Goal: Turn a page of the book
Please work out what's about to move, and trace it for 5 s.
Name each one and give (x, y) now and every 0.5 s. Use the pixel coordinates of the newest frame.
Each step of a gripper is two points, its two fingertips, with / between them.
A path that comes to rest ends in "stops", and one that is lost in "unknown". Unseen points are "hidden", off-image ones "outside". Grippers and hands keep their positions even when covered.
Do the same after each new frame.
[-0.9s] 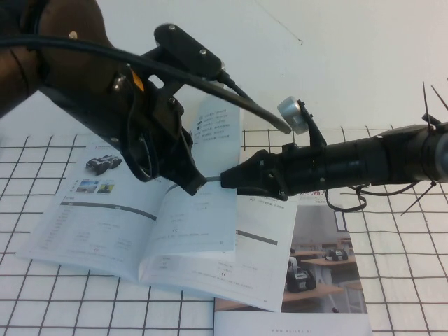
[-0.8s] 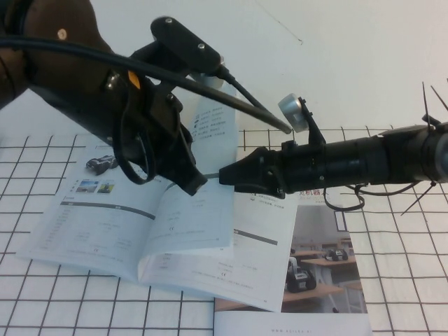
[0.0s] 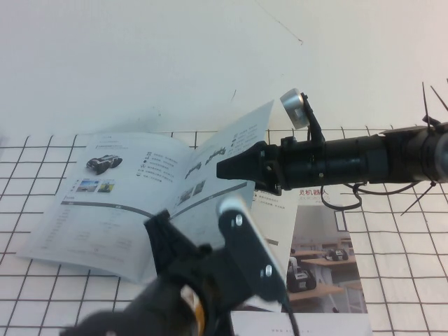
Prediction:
open white booklet: (167, 212) (167, 212) (167, 212) (166, 208) (165, 204) (166, 210) (166, 211) (169, 208) (170, 206) (170, 204) (168, 201)
robot's left gripper: (225, 259)/(225, 259) (239, 301)/(239, 301) (210, 258)/(210, 258) (196, 215)/(196, 215) (125, 197)/(125, 197) (97, 218)/(97, 218) (91, 233)/(91, 233) (89, 240)/(89, 240) (90, 246)/(91, 246) (72, 174)/(72, 174) (34, 271)/(34, 271)
robot's right gripper: (223, 169)/(233, 177) (222, 169)/(232, 177) (220, 170)/(228, 178) (274, 103)/(282, 105) (289, 166)/(290, 166) (213, 254)/(213, 253) (190, 309)/(191, 309) (234, 288)/(235, 288) (274, 230)/(274, 230) (291, 143)/(291, 143) (326, 48)/(327, 48)

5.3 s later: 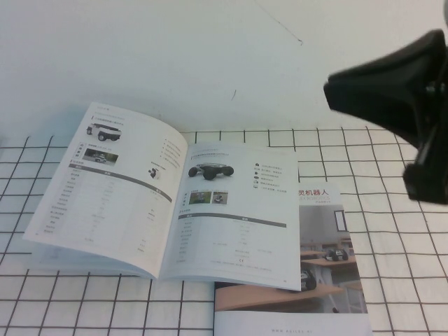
robot's right gripper: (341, 82)/(341, 81) (437, 180)/(437, 180) (433, 219)/(433, 218) (431, 221)/(431, 220) (431, 221)/(431, 220) (431, 221)/(431, 221) (431, 222)/(431, 222) outside outside outside outside

